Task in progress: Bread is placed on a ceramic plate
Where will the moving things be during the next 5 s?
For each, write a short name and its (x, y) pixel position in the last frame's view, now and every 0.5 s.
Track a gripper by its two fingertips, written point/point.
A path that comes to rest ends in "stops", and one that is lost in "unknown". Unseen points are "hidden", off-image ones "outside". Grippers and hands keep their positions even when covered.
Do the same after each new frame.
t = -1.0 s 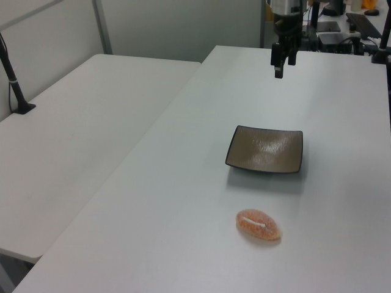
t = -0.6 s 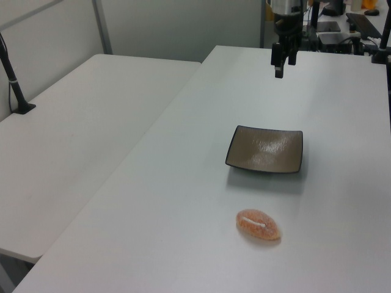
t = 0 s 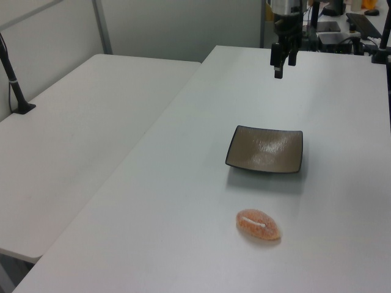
bread roll: (258, 225) (258, 225) (258, 225) (258, 225) (259, 223) (258, 217) (255, 210) (251, 170) (259, 139) (265, 148) (269, 152)
gripper: (291, 66)/(279, 78) (288, 83)/(274, 96) (287, 119)/(271, 134) (276, 170)/(261, 187) (272, 204)/(257, 226) (264, 212)/(256, 225) (261, 212)/(254, 220) (253, 170)/(246, 177) (264, 135)/(258, 141) (272, 140)/(264, 150) (275, 134)/(261, 152)

